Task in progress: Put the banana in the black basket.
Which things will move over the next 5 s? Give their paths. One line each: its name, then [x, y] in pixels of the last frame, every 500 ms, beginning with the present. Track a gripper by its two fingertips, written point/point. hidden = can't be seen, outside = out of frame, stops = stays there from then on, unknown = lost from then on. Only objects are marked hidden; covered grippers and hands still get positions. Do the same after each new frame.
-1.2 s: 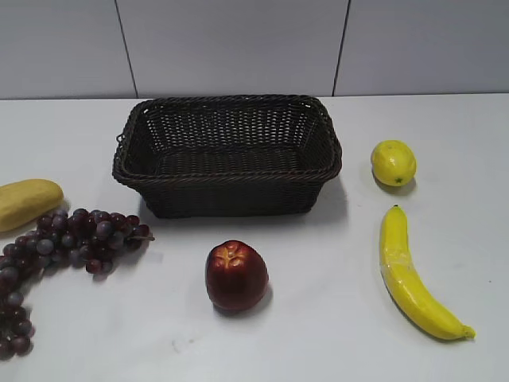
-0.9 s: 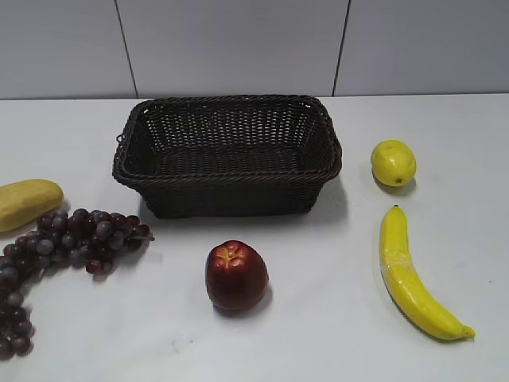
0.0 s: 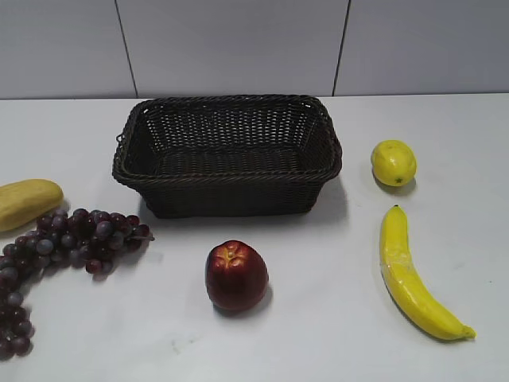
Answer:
yellow banana: [412, 283] [412, 283] [412, 283] [409, 269] [345, 177] [282, 84] [249, 105] [224, 154] [219, 164] stops
robot's right gripper: outside [477, 242]/outside [384, 280]/[426, 268] [388, 284]/[410, 278] [386, 103]/[409, 94] [286, 90]/[295, 72] [227, 152]/[228, 134] [229, 167]/[231, 132] [280, 114]/[302, 84] [379, 71]/[418, 66] [494, 96]/outside

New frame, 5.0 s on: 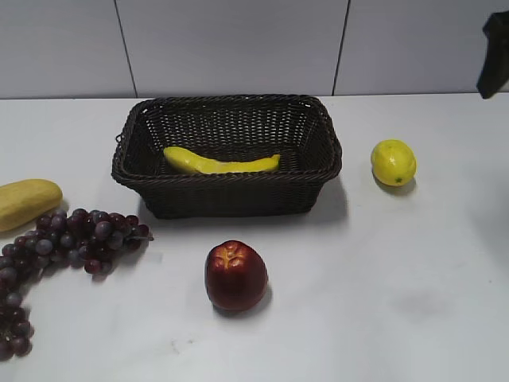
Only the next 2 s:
robot's right gripper: [484, 92]/outside outside outside outside outside

